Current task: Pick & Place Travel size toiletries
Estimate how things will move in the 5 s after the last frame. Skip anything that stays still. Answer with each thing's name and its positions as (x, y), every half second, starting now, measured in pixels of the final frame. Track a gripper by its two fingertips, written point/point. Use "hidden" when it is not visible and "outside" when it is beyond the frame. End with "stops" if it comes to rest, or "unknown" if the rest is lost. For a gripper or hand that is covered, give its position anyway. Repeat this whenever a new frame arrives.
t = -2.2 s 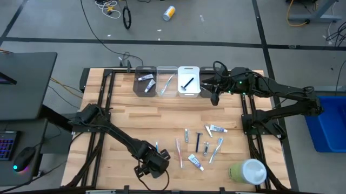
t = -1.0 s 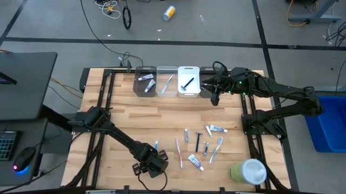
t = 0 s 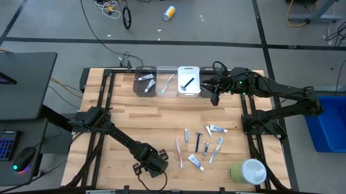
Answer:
blue and white toothbrush: hidden hidden hidden hidden hidden hidden (170, 71) (165, 67) (165, 71) (164, 74) (165, 76)
robot's left gripper: (155, 166)/(152, 167) (156, 163)/(154, 165) (164, 153)/(162, 155) (170, 139)/(168, 141) (177, 117)/(176, 120) (181, 87)/(181, 90) (179, 66)/(179, 68) (172, 56)/(174, 58) (171, 61)/(172, 62) (167, 63)/(169, 64) (167, 67)/(169, 68)
robot's right gripper: (201, 85)/(202, 82) (201, 85)/(202, 82) (201, 85)/(202, 82) (209, 82)/(209, 81) (224, 85)/(224, 85) (223, 85)/(223, 85) (221, 84)/(221, 83) (218, 83)/(218, 83) (213, 84)/(214, 84) stops

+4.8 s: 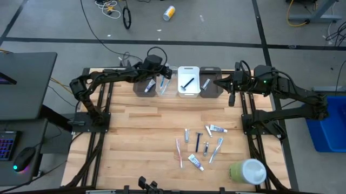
robot's left gripper: (166, 67)/(168, 67) (166, 67)/(170, 69) (168, 68)/(172, 70) (169, 65)/(171, 66) (172, 73)/(172, 73) (173, 92)/(173, 93) (168, 110)/(168, 110) (159, 102)/(159, 102) (156, 99)/(156, 99) (156, 97)/(156, 98) (156, 94)/(156, 94)
robot's right gripper: (214, 82)/(214, 82) (214, 82)/(214, 82) (214, 82)/(214, 82) (214, 82)/(214, 82) (214, 82)/(214, 82) (214, 82)/(214, 82) (213, 91)/(213, 91) (219, 96)/(219, 96) (220, 102)/(220, 102) (219, 111)/(219, 111) (218, 117)/(218, 115)

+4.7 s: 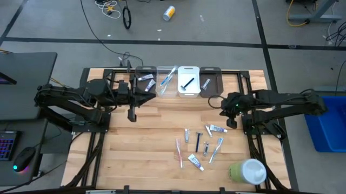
small toothpaste tube: (218, 129) (218, 129) (218, 129) (218, 129) (218, 129) (218, 129) (217, 128) (216, 127) (207, 124) (198, 116) (193, 103)
robot's left gripper: (156, 95)/(156, 96) (156, 94)/(156, 94) (156, 93)/(156, 93) (156, 93)/(156, 93) (156, 93)/(156, 93) (156, 93)/(156, 93) (156, 92)/(156, 93) (156, 92)/(156, 93) (154, 91)/(154, 92) (149, 85)/(149, 86) (149, 85)/(149, 85)
robot's right gripper: (220, 115)/(220, 115) (217, 120)/(218, 115) (218, 129)/(218, 121) (216, 131)/(216, 123) (218, 133)/(219, 125) (219, 131)/(219, 126) (219, 131)/(219, 129) (215, 129)/(215, 127) (203, 126)/(203, 124) (196, 119)/(196, 117) (190, 105)/(190, 103)

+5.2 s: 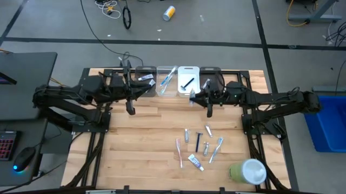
small toothpaste tube: (192, 97) (189, 92) (187, 87) (184, 81) (181, 81) (179, 83) (177, 85) (177, 86) stops
robot's left gripper: (151, 86)/(151, 87) (160, 86)/(161, 87) (159, 78)/(161, 83) (159, 75)/(163, 83) (171, 75)/(175, 84) (173, 77)/(177, 86) (178, 80)/(182, 89) (179, 81)/(182, 87) stops
robot's right gripper: (190, 98)/(190, 96) (190, 91)/(190, 89) (189, 79)/(189, 77) (181, 82)/(181, 80) (179, 80)/(179, 78) (175, 87)/(175, 85) (175, 89)/(175, 87) stops

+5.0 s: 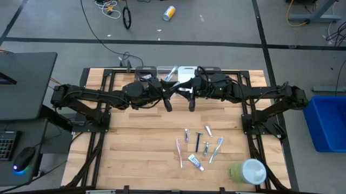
small toothpaste tube: (174, 86) (170, 80) (160, 72) (150, 68) (145, 71) (142, 77) (142, 80) (144, 85) stops
robot's left gripper: (179, 83)/(181, 85) (178, 80)/(178, 81) (163, 67)/(164, 68) (159, 64)/(159, 64) (152, 62)/(152, 62) (148, 67)/(148, 68) (148, 72)/(149, 72) (146, 70)/(150, 73) (149, 70)/(152, 73) (155, 77)/(156, 79) (160, 94)/(160, 94)
robot's right gripper: (174, 91)/(175, 86) (176, 91)/(177, 84) (183, 92)/(184, 86) (185, 99)/(185, 96) (186, 99)/(186, 98) (186, 99)/(186, 98) (186, 99)/(186, 98) (186, 99)/(186, 98) (186, 99)/(186, 98) (186, 102)/(186, 101) (187, 111)/(187, 110)

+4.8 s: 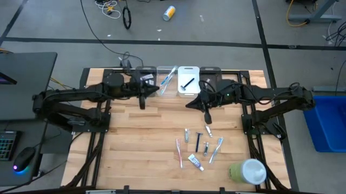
robot's left gripper: (159, 87)/(159, 88) (162, 105)/(162, 105) (166, 113)/(166, 113) (167, 114)/(167, 115) (174, 127)/(174, 127) (175, 133)/(175, 133) (179, 129)/(175, 136) (180, 128)/(177, 133) (175, 129)/(175, 129) (163, 117)/(163, 117) (161, 112)/(161, 112)
robot's right gripper: (186, 107)/(186, 106) (188, 117)/(188, 116) (194, 119)/(194, 119) (198, 115)/(198, 114) (199, 116)/(199, 115) (199, 115)/(199, 114) (199, 115)/(199, 115) (199, 116)/(199, 115) (191, 124)/(191, 124) (182, 134)/(181, 130) (182, 141)/(176, 133)

